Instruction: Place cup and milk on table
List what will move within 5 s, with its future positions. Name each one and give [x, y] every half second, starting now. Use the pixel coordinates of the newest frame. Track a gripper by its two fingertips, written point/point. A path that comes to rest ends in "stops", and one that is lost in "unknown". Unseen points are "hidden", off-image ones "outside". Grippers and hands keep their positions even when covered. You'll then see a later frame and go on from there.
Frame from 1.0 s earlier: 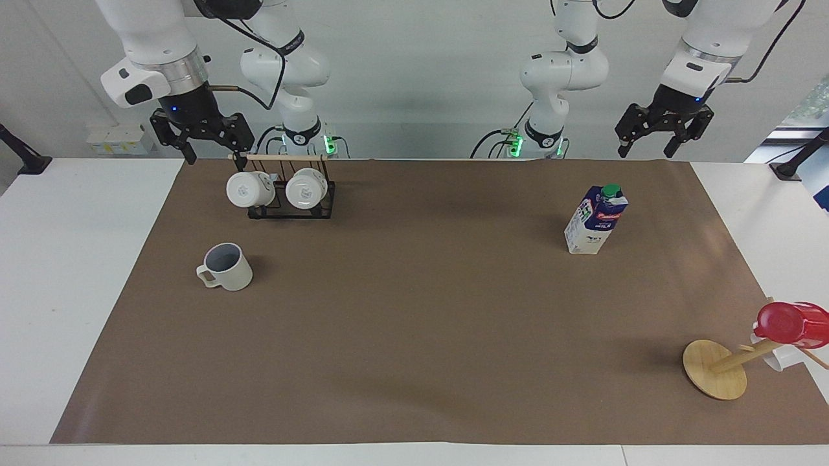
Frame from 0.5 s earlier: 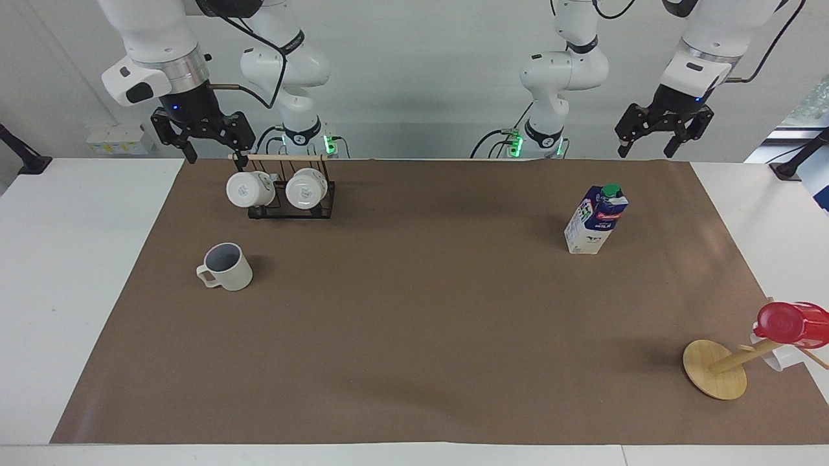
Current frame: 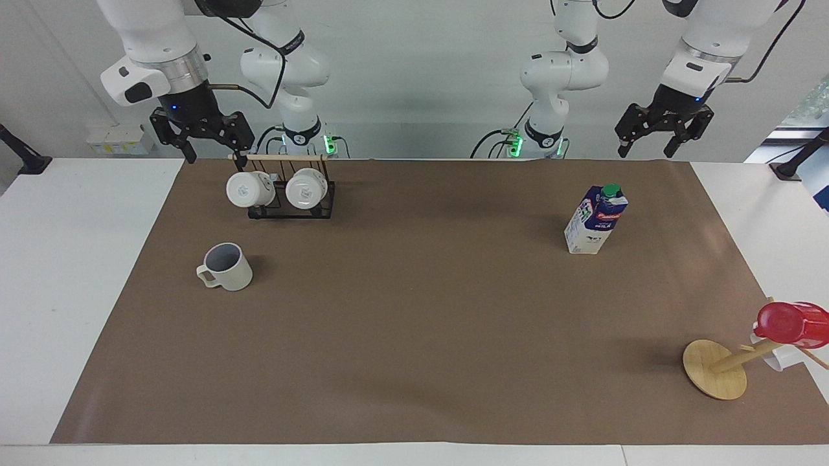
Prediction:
white mug: [227, 267] [227, 267] [227, 267] [227, 267] [227, 267] [227, 267] [227, 267] [228, 268] [245, 266] [318, 256] [387, 241]
robot's left gripper: [625, 154]/[667, 154] [625, 154]/[667, 154] [625, 154]/[667, 154] [623, 153]/[665, 153] [622, 152]/[664, 152] [617, 154]/[659, 155] [608, 166]/[648, 167] [598, 181]/[636, 183] [592, 192]/[630, 194] [590, 200]/[626, 203] [595, 203]/[619, 205]
robot's right gripper: [194, 160]/[242, 164] [178, 160]/[225, 165] [177, 169]/[224, 174] [182, 192]/[226, 197] [192, 231]/[233, 236] [211, 254]/[249, 259] [229, 262]/[258, 265] [244, 266]/[246, 266] [257, 262]/[259, 262] [336, 251]/[338, 251] [410, 236]/[412, 236]

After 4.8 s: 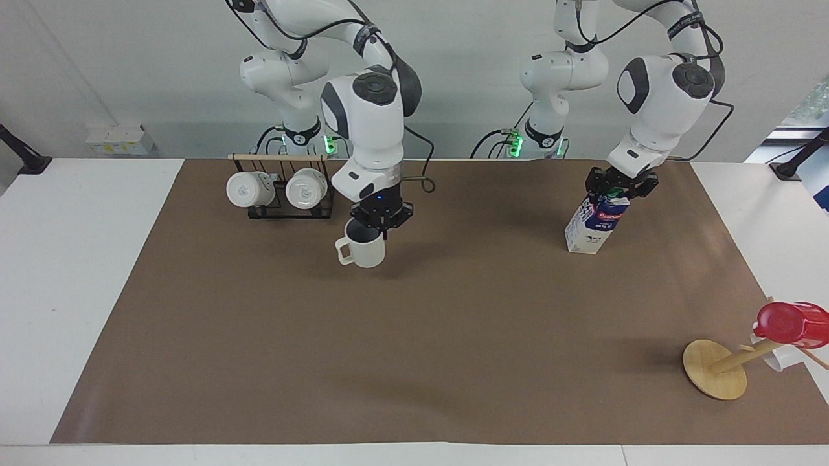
white mug: [363, 243] [422, 238] [430, 233] stops
blue and white milk carton: [596, 220] [599, 220] [608, 220] [612, 220] [585, 219] [536, 210] [500, 209] [493, 219] stops
robot's left gripper: [593, 201]/[623, 204] [597, 204]/[617, 206] [605, 204]/[624, 205] [615, 204]/[632, 205] [605, 200]/[621, 200] [530, 193]/[546, 192] [493, 189]/[509, 188] [492, 210]/[507, 208] [481, 207]/[506, 205] [482, 203]/[516, 200] [535, 178]/[574, 176]
robot's right gripper: [381, 238]/[383, 238] [441, 237]/[442, 237] [449, 233]/[451, 233] [439, 232]/[457, 239] [418, 227]/[453, 240] [339, 202]/[377, 215] [218, 187]/[261, 197] [203, 180]/[248, 187] stops

